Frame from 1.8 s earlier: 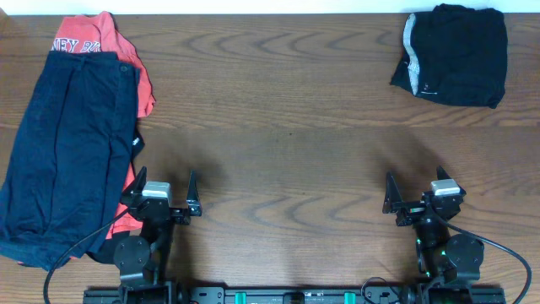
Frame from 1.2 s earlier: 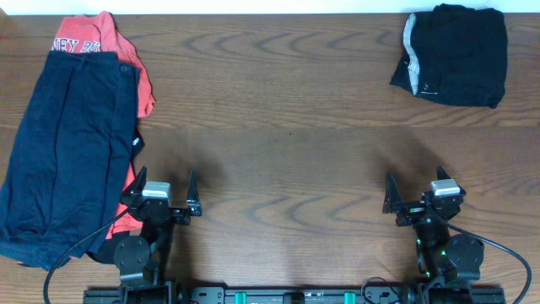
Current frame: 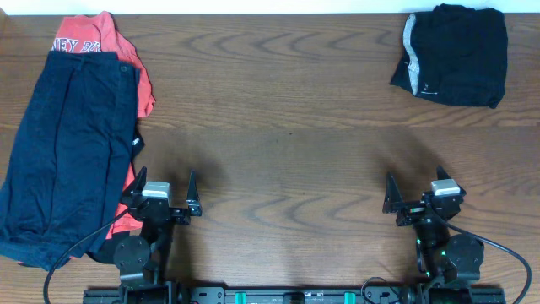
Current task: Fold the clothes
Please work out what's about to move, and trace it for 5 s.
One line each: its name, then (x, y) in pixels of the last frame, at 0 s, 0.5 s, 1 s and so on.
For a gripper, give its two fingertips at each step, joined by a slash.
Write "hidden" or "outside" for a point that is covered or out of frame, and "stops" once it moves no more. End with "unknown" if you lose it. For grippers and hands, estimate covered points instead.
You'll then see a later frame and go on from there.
navy blue shorts: (72, 154) (72, 154) (72, 154) (72, 154) (72, 154) (72, 154) (72, 154) (72, 154) (72, 154) (72, 153) (79, 144)
robot's left gripper: (147, 169)/(192, 172) (149, 168)/(194, 172) (140, 144)/(187, 147) (133, 104)/(179, 103) (96, 91)/(138, 82) (82, 107)/(117, 93) (40, 108)/(77, 93) (35, 127)/(71, 113) (34, 125)/(57, 117) (45, 122)/(46, 122) (100, 74)/(101, 74)
robot's right gripper: (390, 172)/(436, 167) (393, 166)/(442, 159) (398, 145)/(449, 137) (375, 91)/(416, 81) (363, 78)/(400, 68) (360, 83)/(395, 73) (349, 87)/(383, 75) (348, 88)/(381, 77) (348, 88)/(380, 77) (350, 87)/(379, 76) (361, 79)/(386, 70)

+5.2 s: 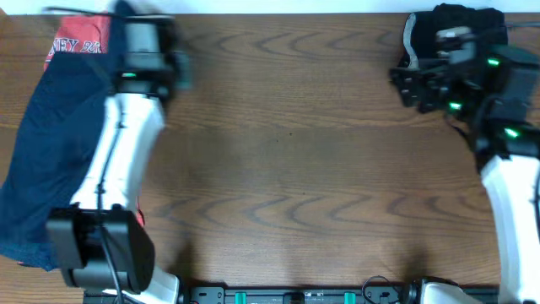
navy blue shorts: (83, 139) (200, 119) (247, 136) (263, 142) stops
robot's left gripper: (180, 65)/(181, 65) (332, 110)/(333, 111) (381, 156)/(384, 159) (344, 118)/(379, 143) (208, 91)/(251, 94) (165, 93)/(206, 86) (169, 98)/(208, 90) (168, 99)/(208, 91) (168, 97)/(208, 89) (160, 97)/(201, 89) (158, 97)/(198, 89)
robot's right gripper: (399, 69)/(427, 62) (461, 77)/(493, 76) (490, 80)/(524, 84) (489, 81)/(523, 84) (406, 97)/(439, 89) (296, 130)/(320, 105) (262, 153)/(283, 129) (272, 157)/(288, 139) (282, 144)/(282, 144) (262, 152)/(275, 138) (277, 163)/(283, 158)

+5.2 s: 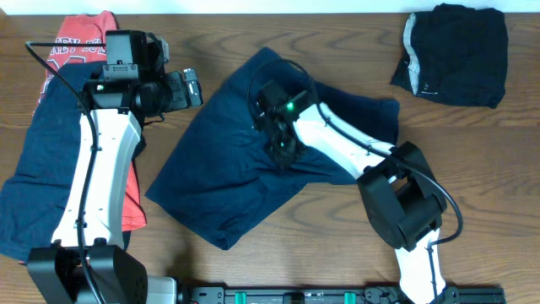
navy blue shorts: (266, 146) (266, 146) (266, 146) (268, 150) (272, 163) (273, 169) (273, 169) (273, 169) (282, 162) (296, 150) (310, 138)
robot's left gripper: (158, 97)/(198, 89) (156, 97)/(196, 88) (155, 95)/(196, 86) (155, 91)/(195, 82) (154, 89)/(195, 81) (154, 89)/(195, 81) (154, 89)/(195, 81) (156, 92)/(197, 83) (161, 98)/(200, 90) (161, 98)/(200, 90) (171, 110)/(207, 101)
robot's right gripper: (284, 158)/(284, 158) (295, 150)/(295, 150) (319, 159)/(319, 159) (309, 210)/(309, 210) (284, 268)/(294, 259) (268, 212)/(294, 195) (300, 85)/(331, 73) (283, 102)/(309, 85) (282, 104)/(304, 89) (322, 82)/(346, 75) (352, 77)/(382, 76)

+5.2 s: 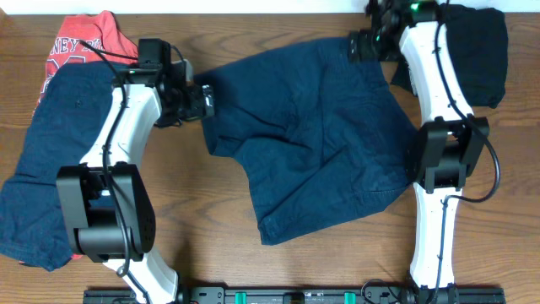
navy blue shorts: (316, 133) (316, 133) (316, 133) (313, 134) (301, 138) (292, 142) (292, 142) (292, 142) (299, 130) (314, 111) (314, 111)
robot's left gripper: (183, 117)/(218, 110) (229, 153)/(262, 159) (236, 153)/(264, 153) (239, 167)/(240, 167) (202, 178)/(207, 177) (165, 168)/(203, 161) (165, 146)/(200, 136) (165, 138)/(200, 129) (165, 134)/(200, 125) (164, 128)/(199, 121) (164, 141)/(205, 139)
robot's right gripper: (350, 54)/(385, 52) (350, 50)/(385, 46) (350, 51)/(385, 47) (350, 51)/(385, 47) (351, 51)/(384, 47) (349, 58)/(381, 54) (303, 87)/(331, 76) (288, 83)/(315, 72) (309, 66)/(338, 59) (327, 59)/(360, 57) (346, 36)/(390, 32)

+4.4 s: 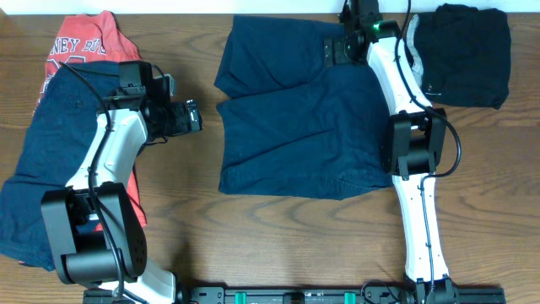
navy blue shorts: (314, 111) (314, 111) (314, 111) (314, 111) (314, 111) (314, 111) (307, 110) (301, 109) (299, 109) stops
robot's left gripper: (164, 128)/(200, 120) (158, 133)/(199, 129) (183, 173)/(223, 173) (210, 177)/(245, 178) (213, 184)/(241, 181) (227, 181)/(228, 181) (205, 165)/(206, 165) (199, 164)/(200, 164) (191, 161)/(192, 161) stops
robot's right gripper: (327, 56)/(360, 54) (335, 28)/(376, 25) (380, 81)/(430, 84) (388, 137)/(435, 145) (383, 146)/(427, 154) (386, 151)/(427, 159) (389, 158)/(426, 169) (374, 187)/(399, 194) (371, 196)/(385, 202) (365, 176)/(382, 183) (370, 165)/(374, 166)

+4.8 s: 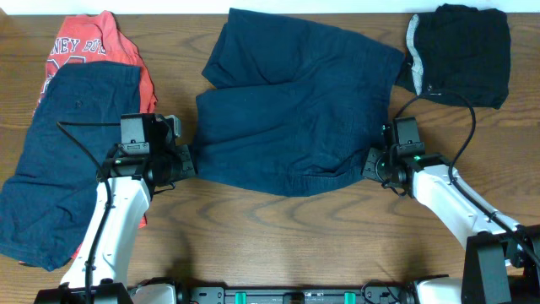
navy blue shorts: (297, 106) (297, 106) (297, 107) (296, 113) (294, 141) (289, 156) (292, 149) (296, 141) stops
robot's left gripper: (191, 161)/(192, 161) (191, 161)/(192, 161) (191, 161)/(192, 161) (188, 160)/(189, 159) (171, 161)/(172, 161) (170, 142)/(171, 142) (191, 95)/(191, 95) (201, 90)/(201, 90) (179, 92)/(214, 85) (192, 99)/(227, 97) (215, 139)/(245, 141)
robot's right gripper: (366, 165)/(379, 169) (363, 166)/(371, 168) (370, 165)/(371, 165) (386, 171)/(386, 171) (422, 179)/(422, 179) (424, 160)/(424, 160) (406, 129)/(406, 129) (399, 101)/(399, 101) (388, 106)/(404, 112) (389, 109)/(421, 118) (389, 127)/(414, 133)

